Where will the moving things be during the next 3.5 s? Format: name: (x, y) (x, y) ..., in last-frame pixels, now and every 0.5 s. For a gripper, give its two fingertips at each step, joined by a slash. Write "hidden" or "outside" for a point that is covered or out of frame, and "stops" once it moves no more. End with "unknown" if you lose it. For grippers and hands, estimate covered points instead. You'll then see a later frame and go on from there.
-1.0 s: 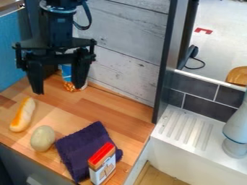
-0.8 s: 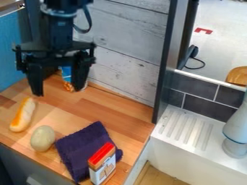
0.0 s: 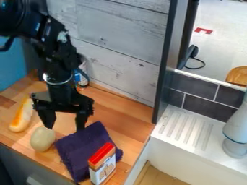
purple folded cloth: (88, 151) (88, 151) (88, 151) (90, 144) (92, 129) (79, 113) (79, 109) (81, 108)
black robot gripper: (50, 129)/(80, 131) (64, 135)/(91, 137) (73, 143)/(100, 147) (76, 140)/(102, 143) (78, 124)/(102, 127) (66, 111)/(88, 112) (66, 107)/(88, 108) (68, 107)/(91, 106)

